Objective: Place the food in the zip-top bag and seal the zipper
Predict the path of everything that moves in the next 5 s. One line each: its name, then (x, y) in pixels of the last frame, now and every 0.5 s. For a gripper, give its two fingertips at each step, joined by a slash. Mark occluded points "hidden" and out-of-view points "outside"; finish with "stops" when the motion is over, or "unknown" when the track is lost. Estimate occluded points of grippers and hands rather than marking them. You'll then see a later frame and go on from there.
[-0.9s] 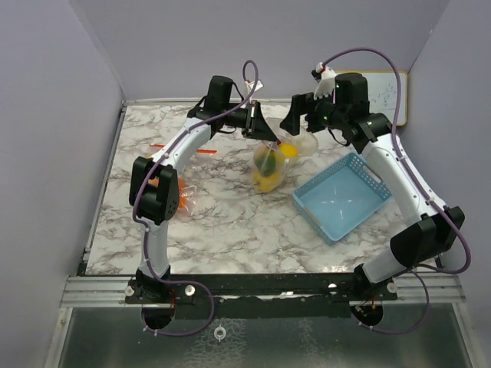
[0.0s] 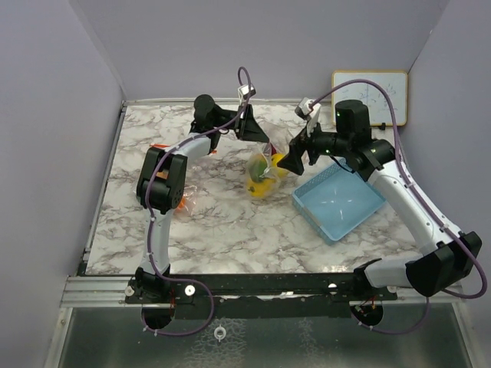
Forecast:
clear zip-top bag with yellow, green and purple food: (268, 165) (263, 171) (261, 174) (256, 164) (263, 181) (263, 184) stops
robot's left gripper: (269, 139)/(269, 139) (266, 146)/(266, 146) (266, 147)/(266, 147) (255, 136)/(255, 136) (243, 115)/(254, 108) (229, 127)/(240, 132) (243, 141)/(248, 152) (254, 156)/(254, 158) stops
robot's right gripper: (277, 163)/(290, 143) (267, 179)/(274, 157) (271, 177)/(273, 173) (265, 161)/(266, 160) (264, 165)/(265, 164) (262, 159)/(263, 158) (257, 159)/(258, 158) (257, 162)/(257, 161) (256, 151)/(262, 142) (246, 153)/(251, 145) (249, 149)/(254, 142)

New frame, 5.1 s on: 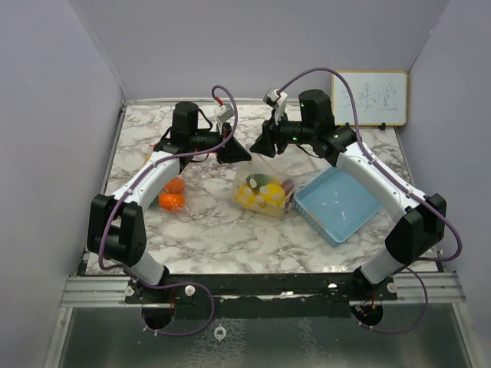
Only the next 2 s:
clear zip-top bag with yellow, green and purple food: (265, 186) (265, 186) (260, 182) (253, 172) (246, 163)
robot's left gripper: (252, 157)/(252, 157) (252, 157)/(252, 157) (249, 155)/(249, 155) (237, 147)/(237, 147) (217, 135)/(217, 135)
robot's right gripper: (250, 149)/(254, 142) (246, 153)/(247, 151) (259, 152)/(260, 150) (274, 156)/(275, 155) (292, 160)/(294, 158)

